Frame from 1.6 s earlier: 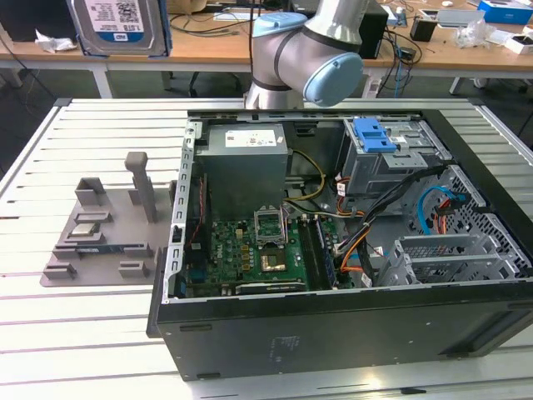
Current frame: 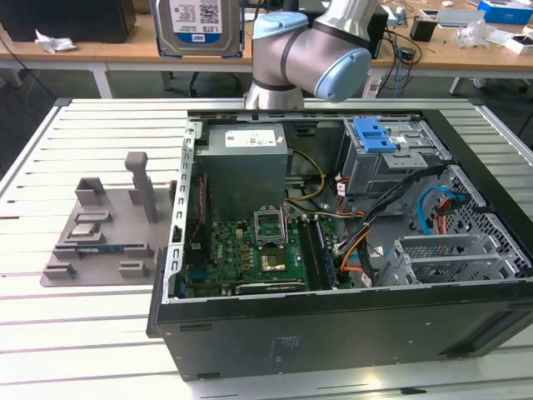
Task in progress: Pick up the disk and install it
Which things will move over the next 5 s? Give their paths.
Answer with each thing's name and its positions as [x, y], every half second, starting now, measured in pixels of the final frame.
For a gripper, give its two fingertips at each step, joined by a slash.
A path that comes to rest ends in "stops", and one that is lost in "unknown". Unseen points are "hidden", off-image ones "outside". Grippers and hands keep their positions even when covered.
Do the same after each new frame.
hard disk in blue caddy: [198, 9] [217, 9] [235, 9] [254, 9] [272, 10] [290, 10] [308, 10] [325, 10] stops

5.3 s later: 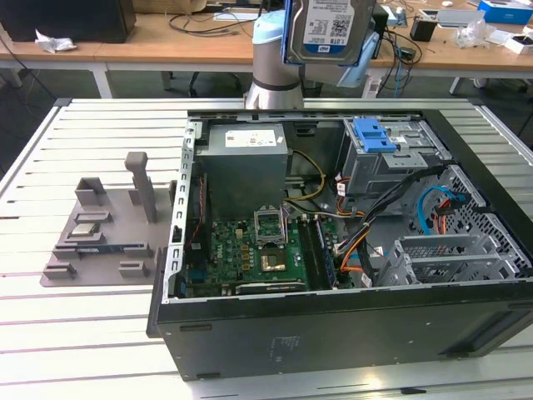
hard disk in blue caddy: [329, 12] [329, 19] [329, 23] [329, 25] [329, 28] [329, 30] [328, 32] [329, 36] [334, 43] [338, 49] [341, 55]
gripper: outside outside outside/[326, 4] outside/[325, 9] [321, 3]/[324, 13] [320, 7]/[324, 17] [320, 11]/[323, 21] [320, 16]/[323, 26] [324, 23]/[327, 34] [326, 29]/[330, 40] [331, 38]/[335, 49]

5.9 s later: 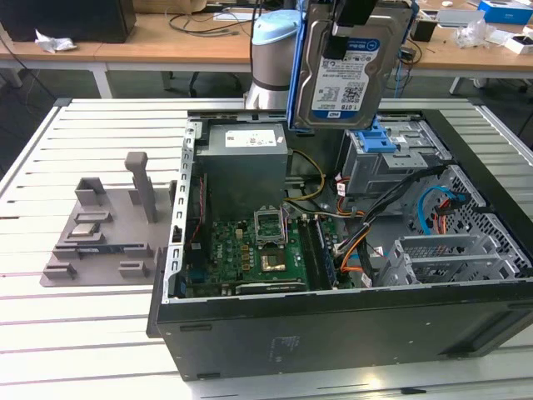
hard disk in blue caddy: [348, 65] [351, 69] [355, 73] [358, 78] [361, 83] [364, 89] [367, 95] [370, 101] [374, 107] [379, 115] [387, 126]
gripper: [335, 45]/[339, 57] [337, 50]/[342, 62] [339, 54]/[345, 67] [342, 59]/[348, 73] [346, 66]/[352, 80] [349, 71]/[355, 86] [351, 76]/[358, 91] [354, 82]/[361, 98] [357, 87]/[364, 104] [363, 99]/[372, 117] [368, 108]/[377, 127]

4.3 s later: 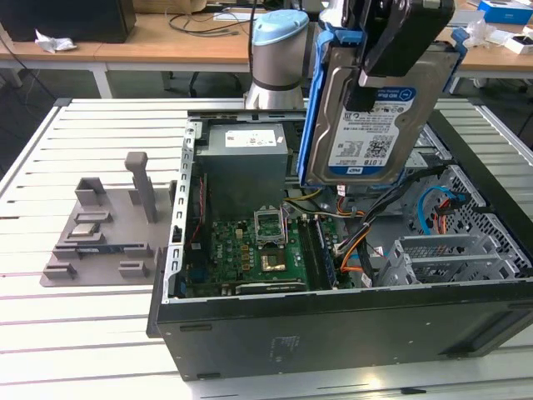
hard disk in blue caddy: [376, 111] [384, 122] [389, 130] [392, 135] [395, 140] [396, 141] [403, 141] [420, 143] [441, 143] [459, 148] [475, 162]
gripper: [360, 93]/[368, 110] [366, 105]/[375, 124] [370, 113]/[380, 132] [374, 120]/[384, 140] [375, 122]/[385, 142] [375, 122]/[385, 143] [375, 122]/[385, 143] [389, 123]/[400, 144] [421, 119]/[433, 140] [444, 126]/[458, 147] [469, 143]/[484, 164]

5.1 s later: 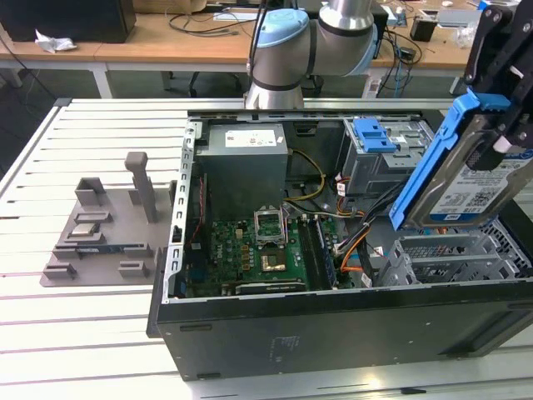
hard disk in blue caddy: [478, 165] [481, 174] [483, 182] [485, 190] [487, 195] [486, 195] [486, 195] [485, 197] [484, 199] [480, 205] [476, 211]
gripper: [471, 145]/[486, 166] [479, 156]/[494, 176] [480, 164]/[495, 185] [481, 170]/[496, 190] [483, 174]/[498, 194] [482, 174]/[497, 193] [482, 174]/[496, 194] [480, 175]/[495, 195] [479, 177]/[494, 197] [475, 182]/[490, 202] [470, 190]/[484, 210]

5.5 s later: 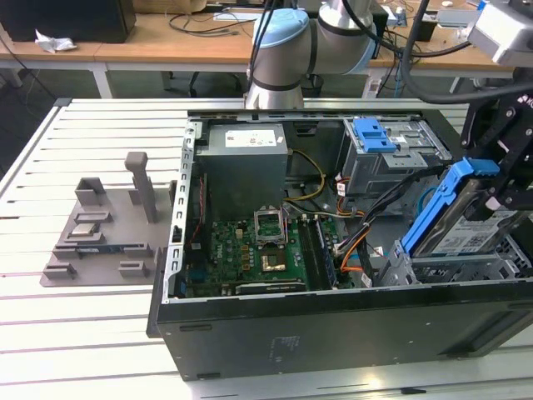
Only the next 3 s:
hard disk in blue caddy: [471, 217] [468, 222] [465, 226] [463, 228] [463, 229] [457, 237] [440, 258]
gripper: [466, 196]/[479, 215] [462, 201]/[475, 221] [459, 205]/[472, 224] [458, 208]/[470, 227] stops

